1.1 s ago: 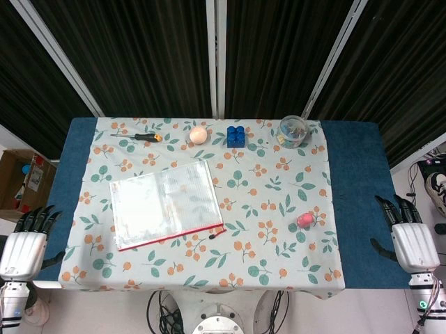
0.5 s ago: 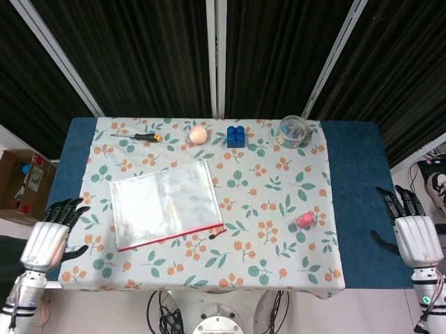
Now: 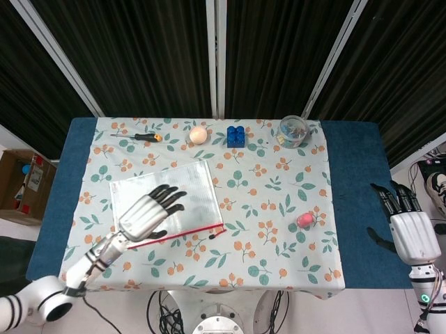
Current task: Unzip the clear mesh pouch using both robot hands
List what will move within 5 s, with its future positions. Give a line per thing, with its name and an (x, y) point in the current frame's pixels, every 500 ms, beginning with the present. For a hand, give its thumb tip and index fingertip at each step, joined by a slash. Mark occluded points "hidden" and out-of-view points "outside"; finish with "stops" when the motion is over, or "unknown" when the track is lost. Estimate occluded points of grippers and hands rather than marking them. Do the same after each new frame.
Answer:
clear mesh pouch with red zipper: (165, 205) (165, 205) (165, 205) (165, 205) (165, 205) (165, 205) (165, 204) (159, 202) (156, 202) stops
left hand: (167, 232)/(184, 208) (200, 228)/(219, 210) (211, 234)/(231, 215) (217, 241)/(235, 221) (221, 245)/(236, 226) (224, 245)/(234, 227) (219, 234)/(227, 219) (197, 226)/(202, 218) (188, 224)/(191, 219) (184, 223)/(186, 216) (177, 223)/(179, 215)
right hand: (367, 228)/(371, 184) (370, 230)/(375, 186) (371, 232)/(375, 187) (372, 233)/(377, 189) (373, 234)/(379, 190) (374, 234)/(380, 191) (358, 228)/(359, 184) (296, 214)/(284, 184) (230, 208)/(214, 190) (203, 213)/(192, 202) (192, 208)/(188, 203)

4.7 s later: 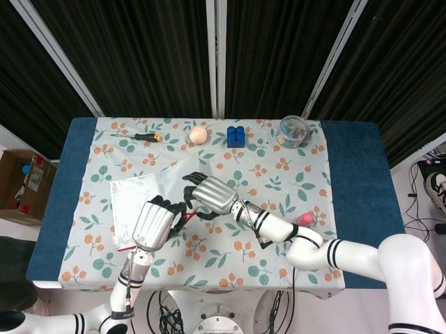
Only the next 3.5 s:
clear mesh pouch with red zipper: (155, 202) (153, 204) (169, 184) (176, 184) (182, 185) (187, 185) (193, 199) (210, 207)
left hand: (183, 223)/(185, 215) (173, 223)/(174, 215) (165, 221)/(164, 214) (152, 218)/(151, 212) (139, 216)/(138, 211) (129, 214)/(127, 209) (124, 218)/(118, 188) (90, 217)/(78, 178)
right hand: (197, 214)/(191, 208) (188, 202)/(186, 199) (190, 194)/(189, 190) (200, 192)/(198, 187) (210, 188)/(208, 183) (224, 181)/(222, 176) (230, 211)/(228, 206) (266, 219)/(251, 189)

